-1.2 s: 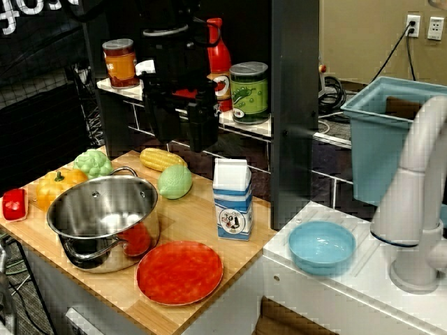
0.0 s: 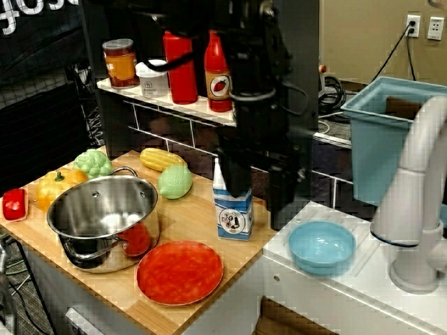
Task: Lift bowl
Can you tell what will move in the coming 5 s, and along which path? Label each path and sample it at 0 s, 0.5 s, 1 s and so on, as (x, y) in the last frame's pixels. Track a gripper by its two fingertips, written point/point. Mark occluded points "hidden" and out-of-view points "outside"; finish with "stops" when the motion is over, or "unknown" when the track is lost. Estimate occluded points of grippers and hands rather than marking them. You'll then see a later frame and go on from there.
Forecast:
light blue bowl: (322, 248) (322, 248) (322, 248) (322, 248) (322, 248) (322, 248) (314, 258) (304, 270) (298, 268) (289, 252) (275, 225)
black robot gripper: (237, 195)/(278, 211) (254, 203)/(297, 212) (258, 217)/(302, 221) (264, 235)/(309, 236) (269, 249)/(314, 250) (268, 253)/(313, 253) (260, 260)/(304, 260) (250, 268)/(293, 268) (260, 269)/(277, 269) (252, 261)/(264, 259) (237, 237)/(247, 233)

